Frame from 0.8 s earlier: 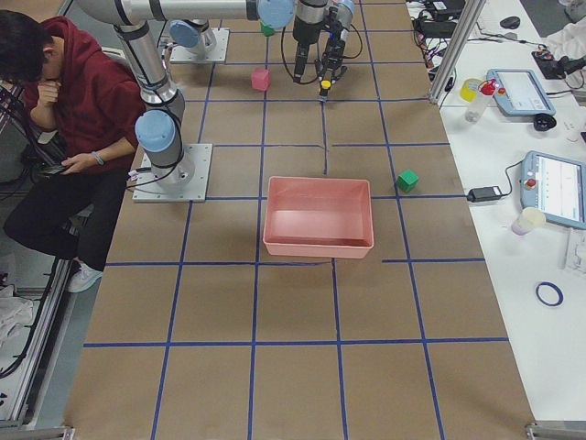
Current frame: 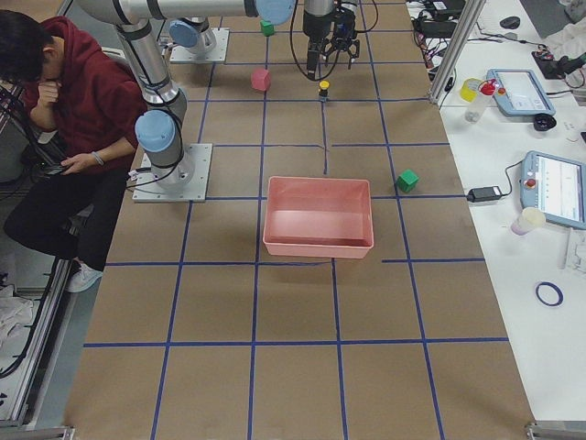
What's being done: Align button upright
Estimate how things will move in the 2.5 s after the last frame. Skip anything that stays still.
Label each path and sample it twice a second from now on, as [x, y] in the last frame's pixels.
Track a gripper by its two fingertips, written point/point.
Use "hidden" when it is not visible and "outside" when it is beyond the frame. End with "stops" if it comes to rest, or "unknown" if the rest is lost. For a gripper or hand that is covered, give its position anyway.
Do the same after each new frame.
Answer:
robot's left gripper: [328, 68]/[349, 70] [325, 48]/[343, 50] [310, 16]/[318, 25] outside outside outside
robot's right gripper: [315, 61]/[311, 79] [322, 63]/[319, 81] [324, 65]/[322, 83] [323, 63]/[321, 82] [321, 65]/[318, 83] [319, 69]/[318, 86]

